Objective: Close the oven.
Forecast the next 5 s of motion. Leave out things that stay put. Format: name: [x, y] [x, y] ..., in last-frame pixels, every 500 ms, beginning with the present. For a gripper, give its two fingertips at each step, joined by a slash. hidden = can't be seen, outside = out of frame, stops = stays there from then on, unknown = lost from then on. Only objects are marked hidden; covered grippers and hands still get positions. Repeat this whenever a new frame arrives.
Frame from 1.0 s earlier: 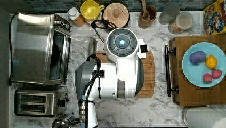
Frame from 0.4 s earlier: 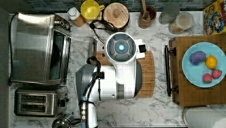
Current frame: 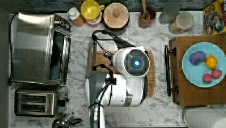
glass oven door with metal handle: [81, 61] [81, 61] [81, 61] [81, 61] [81, 61] [81, 61] [81, 61] [81, 61] [81, 61] [79, 60] [73, 59]
gripper: [117, 60]/[114, 59] [116, 68]/[113, 67] [110, 72]/[108, 71] [107, 69]/[105, 69] [101, 67]/[99, 66] [98, 63]/[96, 63] [96, 62]/[93, 62] [96, 64]/[94, 64] [96, 64]/[93, 64] [90, 63]/[88, 63] [79, 59]/[76, 59]

